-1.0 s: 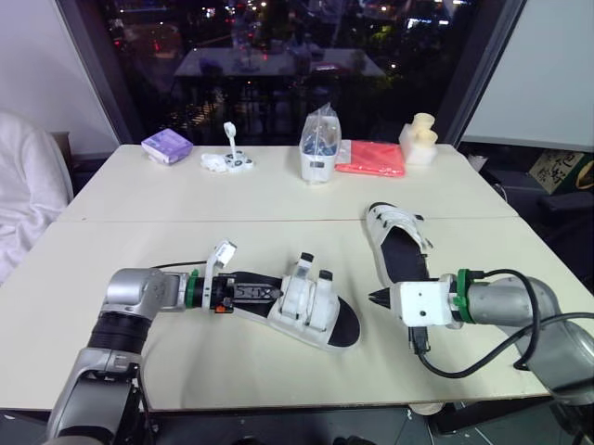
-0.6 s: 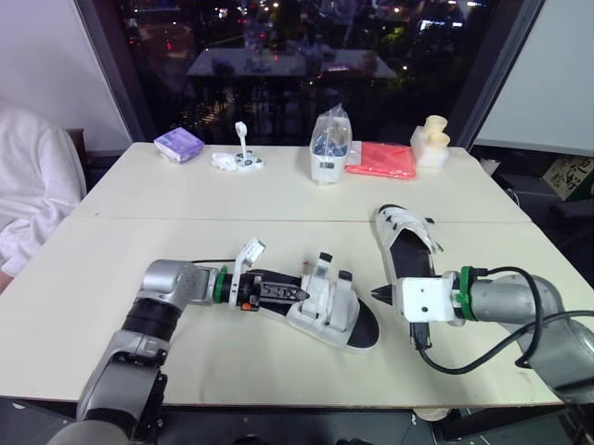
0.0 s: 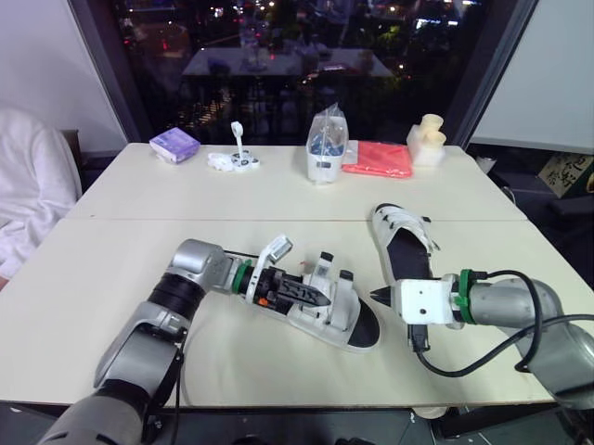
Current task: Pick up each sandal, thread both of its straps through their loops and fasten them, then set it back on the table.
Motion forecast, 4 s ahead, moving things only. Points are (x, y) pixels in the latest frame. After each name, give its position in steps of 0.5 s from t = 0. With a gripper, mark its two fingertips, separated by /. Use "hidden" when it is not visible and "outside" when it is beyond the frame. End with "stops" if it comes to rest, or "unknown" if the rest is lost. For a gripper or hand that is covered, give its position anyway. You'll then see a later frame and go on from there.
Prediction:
white strapped sandal: (310, 307) (310, 307) (291, 232) (276, 234) (261, 236) (249, 238) stops
left gripper: (330, 302)/(323, 305) (338, 309)/(327, 311) (355, 229)/(321, 219) (322, 216)/(299, 213) (289, 204)/(277, 208) (265, 188)/(261, 203) (269, 203)/(265, 214) (274, 232)/(271, 238) (268, 249)/(265, 253)
right gripper: (369, 293)/(369, 297) (366, 294)/(366, 298) (361, 293)/(361, 297) (358, 293)/(358, 297) (355, 293)/(355, 297) (353, 293)/(353, 298) (352, 296)/(352, 300) (353, 291)/(353, 295) (364, 269)/(364, 273)

